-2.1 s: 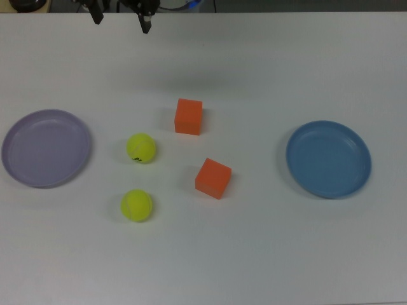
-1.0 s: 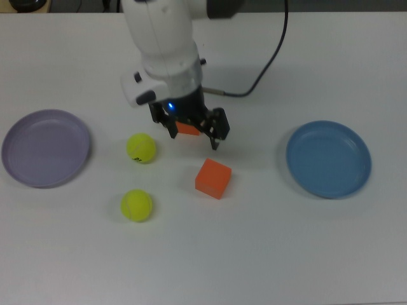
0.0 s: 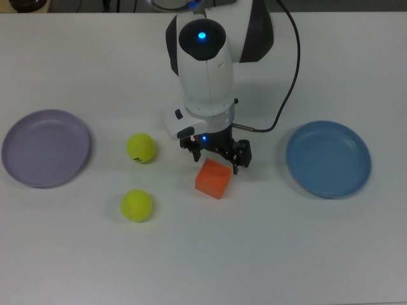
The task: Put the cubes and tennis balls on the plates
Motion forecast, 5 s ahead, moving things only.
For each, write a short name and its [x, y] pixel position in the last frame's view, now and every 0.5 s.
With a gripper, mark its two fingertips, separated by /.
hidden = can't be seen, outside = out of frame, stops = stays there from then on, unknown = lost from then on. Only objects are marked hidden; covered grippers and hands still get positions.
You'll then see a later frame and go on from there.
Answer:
orange cube: [213, 179] [213, 180] [214, 183] [284, 162] [331, 145] [331, 148] [328, 150] stops
gripper: [199, 160]/[235, 172] [197, 169]/[233, 180] [201, 182]/[230, 192] [276, 164]/[305, 166] [325, 144]/[354, 144] [318, 149]/[346, 150] [314, 139]/[358, 141] [257, 102]/[299, 107] [194, 86]/[234, 91] [178, 91]/[215, 95] [169, 98]/[206, 101]

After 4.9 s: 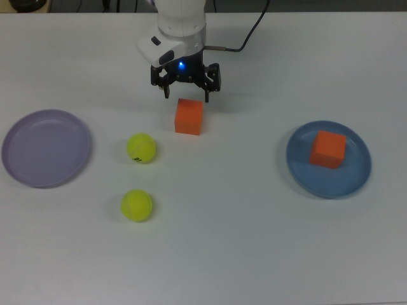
orange cube: [189, 117] [189, 117] [194, 118] [204, 119] [267, 116] [311, 131] [329, 133] [333, 133] [332, 135] stops
gripper: [169, 97]/[206, 100] [171, 109]/[206, 112] [172, 114]/[206, 116] [186, 120]/[209, 121] [256, 114]/[284, 113] [302, 130]/[331, 131] [320, 130]/[349, 130] [320, 132]/[347, 132] [314, 132]/[349, 133] [312, 108]/[359, 108] [196, 53]/[245, 55]

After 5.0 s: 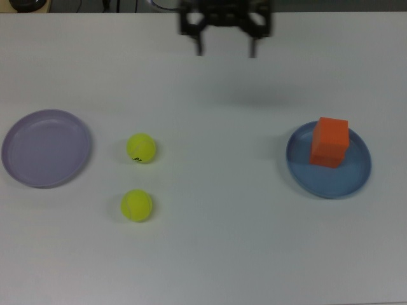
yellow tennis ball with black logo: [141, 148] [141, 148] [141, 148] [141, 148] [141, 148] [144, 149] [91, 133] [61, 131] [63, 138] [67, 137] [71, 135]
gripper: [196, 53]/[245, 55] [119, 72]/[161, 78] [105, 105]/[142, 115] [110, 126]/[145, 136] [125, 140]/[160, 148] [132, 147]/[157, 153] [81, 130]/[105, 139] [52, 127]/[74, 137] [41, 126]/[71, 140] [95, 149]/[131, 157] [118, 183]/[153, 191]

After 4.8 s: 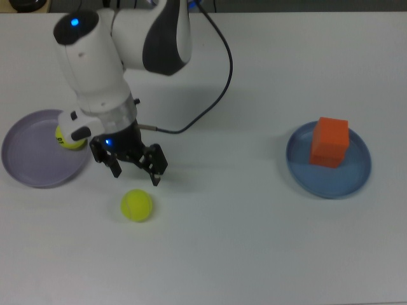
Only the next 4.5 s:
yellow tennis ball: [137, 205] [137, 205] [132, 209] [109, 194] [61, 168] [43, 156] [50, 157] [52, 158] stops
gripper: [119, 176]/[156, 184] [114, 188]/[149, 196] [124, 204]/[150, 210] [115, 199]/[141, 206] [43, 160]/[62, 173] [37, 147]/[58, 162] [36, 111]/[66, 128] [89, 84]/[130, 94] [99, 71]/[142, 79] [101, 71]/[144, 79]

